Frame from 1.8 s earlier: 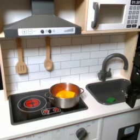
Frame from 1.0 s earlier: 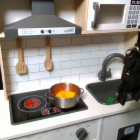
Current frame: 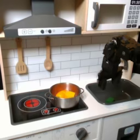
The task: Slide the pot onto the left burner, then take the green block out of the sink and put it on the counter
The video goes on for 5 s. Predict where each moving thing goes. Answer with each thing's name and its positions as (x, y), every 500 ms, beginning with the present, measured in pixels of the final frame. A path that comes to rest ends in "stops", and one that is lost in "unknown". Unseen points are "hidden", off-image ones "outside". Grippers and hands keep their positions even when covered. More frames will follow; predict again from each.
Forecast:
gripper: (108, 84) (96, 78) (88, 71) (83, 67) (76, 60) (72, 55) (67, 50) (61, 48) (61, 46) (57, 40) (54, 37)

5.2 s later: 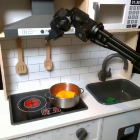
gripper: (54, 37) (54, 35) (51, 34) (52, 34) (53, 33) (51, 32) (52, 34) (59, 42) (68, 50) (74, 62) (84, 74)

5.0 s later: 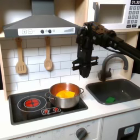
gripper: (84, 74) (93, 83) (101, 93) (103, 97) (104, 98) (105, 101) (105, 102) (104, 104) (103, 103) (102, 98) (100, 88)

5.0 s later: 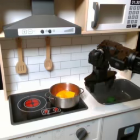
gripper: (100, 88) (99, 77) (99, 67) (101, 58) (100, 56) (102, 52) (97, 44) (98, 36) (101, 31) (100, 28) (100, 29)

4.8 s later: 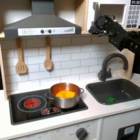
gripper: (100, 29) (99, 28) (97, 27) (96, 27) (96, 27) (96, 27) (96, 28) (94, 28) (94, 31) (92, 38) (91, 52)

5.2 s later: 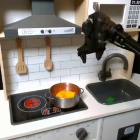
gripper: (90, 58) (89, 74) (82, 84) (71, 80) (65, 76) (65, 78) (66, 85) (65, 91) (67, 93) (65, 94) (63, 94)

